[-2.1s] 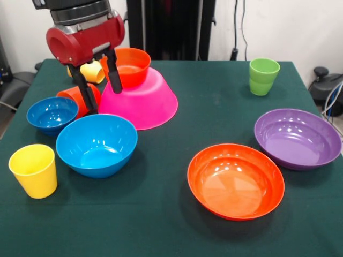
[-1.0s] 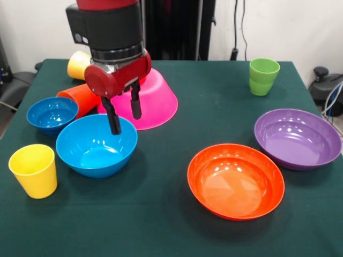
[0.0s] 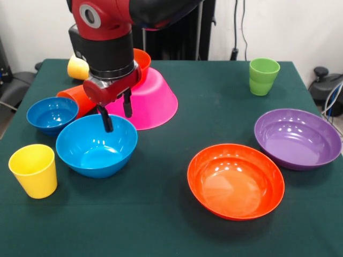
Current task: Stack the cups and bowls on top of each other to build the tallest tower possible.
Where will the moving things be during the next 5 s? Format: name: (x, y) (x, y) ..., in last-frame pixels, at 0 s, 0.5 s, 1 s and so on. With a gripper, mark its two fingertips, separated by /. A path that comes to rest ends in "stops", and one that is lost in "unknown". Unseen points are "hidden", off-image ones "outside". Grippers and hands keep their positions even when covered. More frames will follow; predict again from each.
large light blue bowl: (96, 146) (96, 146) (96, 146) (97, 145) (99, 144) (97, 143) (93, 142) (93, 142) (91, 142) (93, 140) (97, 137)
robot gripper: (109, 131)/(129, 117) (117, 125)/(136, 111) (119, 121)/(138, 106) (118, 121)/(137, 106) (118, 121)/(137, 107) (121, 124)/(140, 110) (121, 128)/(140, 115) (112, 133)/(133, 121) (106, 136)/(128, 125) (104, 136)/(125, 123) (104, 135)/(123, 122)

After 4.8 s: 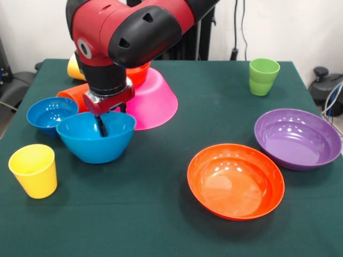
large light blue bowl: (96, 137) (98, 138) (92, 138) (86, 138) (82, 139) (65, 125) (60, 108) (96, 73) (76, 36) (55, 5) (37, 0)
bright yellow cup: (34, 171) (34, 171) (34, 171) (34, 171) (29, 173) (31, 171) (28, 169) (25, 170) stops
robot gripper: (104, 136)/(124, 123) (103, 134)/(121, 121) (105, 131)/(115, 123) (107, 129)/(112, 125) (106, 127)/(110, 124) (92, 113)/(97, 109) (89, 96)/(95, 93) (124, 62)/(129, 58) outside outside outside

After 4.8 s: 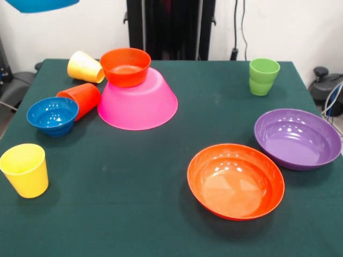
large light blue bowl: (36, 0) (38, 0) (49, 3) (53, 18) (52, 30) (57, 37) (76, 32) (79, 16) (84, 6) (93, 12) (97, 19)
robot gripper: outside outside outside (79, 15)/(84, 12) (76, 28)/(81, 24) (77, 35)/(81, 32) (92, 29)/(96, 26) (98, 14)/(103, 12) (106, 3)/(110, 0) (116, 3)/(120, 1) (121, 8)/(124, 5)

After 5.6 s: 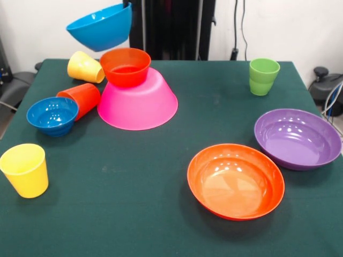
large light blue bowl: (101, 28) (106, 31) (109, 34) (110, 36) (112, 37) (116, 33) (124, 18) (123, 1) (107, 0) (106, 1) (109, 3)
small red-orange bowl: (125, 67) (126, 67) (128, 67) (132, 68) (135, 68) stops
robot gripper: (126, 14)/(129, 12) (131, 19)/(133, 16) (133, 22)/(135, 20) (134, 25)/(137, 23) (135, 27)/(138, 24) (139, 22)/(141, 20) (145, 13)/(147, 10) outside outside outside outside

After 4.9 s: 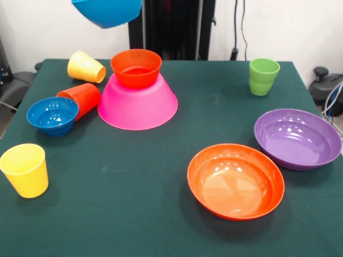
large light blue bowl: (108, 3) (109, 3) (109, 3) (110, 3) (112, 3) (114, 3) (114, 4) (116, 4) (119, 4) stops

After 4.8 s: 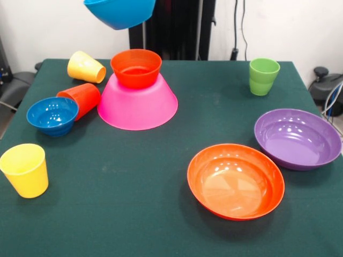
large light blue bowl: (121, 5) (117, 7) (114, 12) (122, 24) (123, 28) (123, 34) (122, 40) (122, 43) (125, 46) (124, 48) (123, 49)
small red-orange bowl: (136, 69) (136, 69) (136, 69) (136, 69) (136, 69) (136, 69) (136, 68) (130, 65) (131, 66) (130, 68) (127, 70)
robot gripper: outside outside (138, 2)/(141, 0) (144, 11)/(146, 9) (145, 16)/(148, 13) (144, 22)/(147, 20) (143, 29)/(146, 26) (143, 36)/(145, 32) (143, 42)/(145, 38) (143, 45)/(146, 41) (144, 44)/(147, 40)

